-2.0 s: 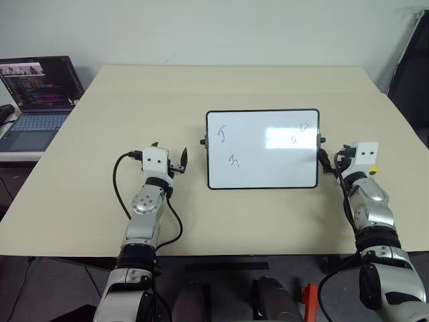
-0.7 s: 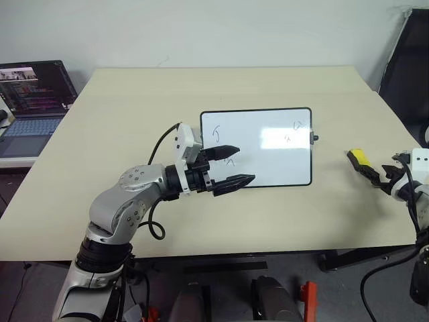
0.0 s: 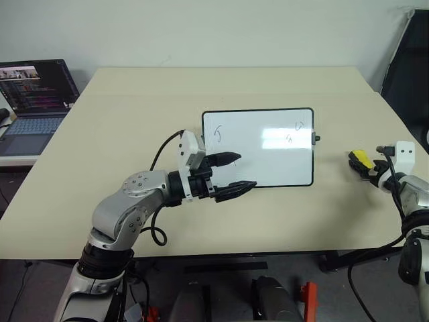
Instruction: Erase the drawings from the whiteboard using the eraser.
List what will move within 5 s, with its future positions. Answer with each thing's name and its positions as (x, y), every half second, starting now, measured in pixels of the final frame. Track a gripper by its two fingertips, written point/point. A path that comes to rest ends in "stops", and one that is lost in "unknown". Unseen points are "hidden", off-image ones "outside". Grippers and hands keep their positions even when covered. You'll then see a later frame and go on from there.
yellow and black eraser: (359, 160) (359, 160) (304, 139) (248, 118) (223, 127) (225, 136) (232, 121) (225, 146) (301, 150) (345, 150) (331, 147)
left gripper: (241, 156)/(257, 183) (244, 158)/(259, 187) (214, 158)/(231, 183) (185, 158)/(203, 180) (170, 159)/(191, 179) (171, 159)/(193, 179) (175, 156)/(196, 177) (180, 154)/(200, 176) (178, 150)/(197, 174) stops
right gripper: (349, 160)/(373, 160) (352, 160)/(366, 158) (298, 143)/(310, 137) (243, 126)/(254, 116) (223, 133)/(229, 121) (226, 143)/(230, 131) (232, 128)/(239, 116) (227, 152)/(231, 139) (300, 157)/(308, 145) (342, 159)/(352, 147) (328, 156)/(338, 143)

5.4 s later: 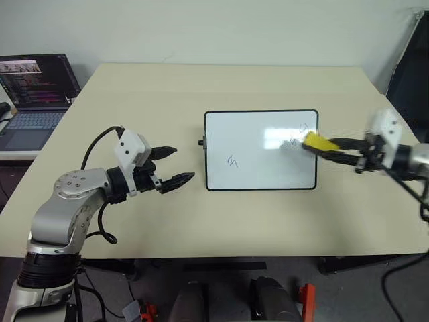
yellow and black eraser: (320, 144) (250, 145) (237, 176) (253, 153) (322, 149) (358, 150) (352, 139) (326, 124) (310, 118) (306, 127) (307, 127)
left gripper: (178, 150)/(195, 174) (181, 157)/(198, 181) (182, 161)/(198, 185) (182, 158)/(198, 183) (181, 151)/(198, 176) (181, 145)/(197, 171) (180, 144)/(196, 170) (183, 145)/(199, 171) (186, 148)/(202, 174) stops
right gripper: (316, 153)/(327, 140) (247, 152)/(255, 140) (236, 182)/(241, 169) (251, 161)/(258, 147) (320, 157)/(329, 144) (355, 159)/(365, 146) (350, 149)/(360, 136) (321, 133)/(333, 121) (307, 126)/(317, 114) (303, 135)/(314, 124) (304, 135)/(315, 124)

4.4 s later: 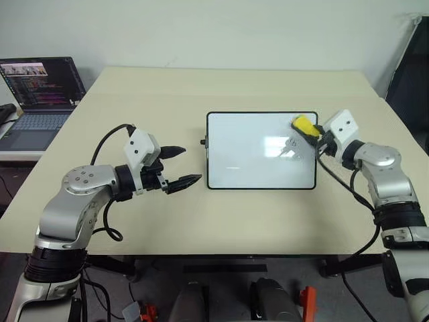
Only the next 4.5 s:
yellow and black eraser: (306, 127) (307, 127) (308, 127) (314, 128) (335, 128) (367, 151) (375, 169) (369, 170) (369, 171) hidden
left gripper: (186, 150)/(202, 176) (188, 149)/(203, 176) (189, 149)/(204, 176) (190, 149)/(205, 175) (195, 147)/(209, 173) (208, 150)/(220, 177) (213, 154)/(226, 181) (211, 155)/(224, 182) (184, 147)/(203, 168) (163, 143)/(188, 153)
right gripper: (302, 135)/(314, 124) (304, 135)/(315, 124) (306, 135)/(316, 124) (312, 136)/(322, 125) (331, 136)/(343, 127) (363, 158)/(376, 153) (372, 174)/(385, 170) (362, 176)/(380, 169) (346, 169)/(369, 162) (331, 163)/(356, 160)

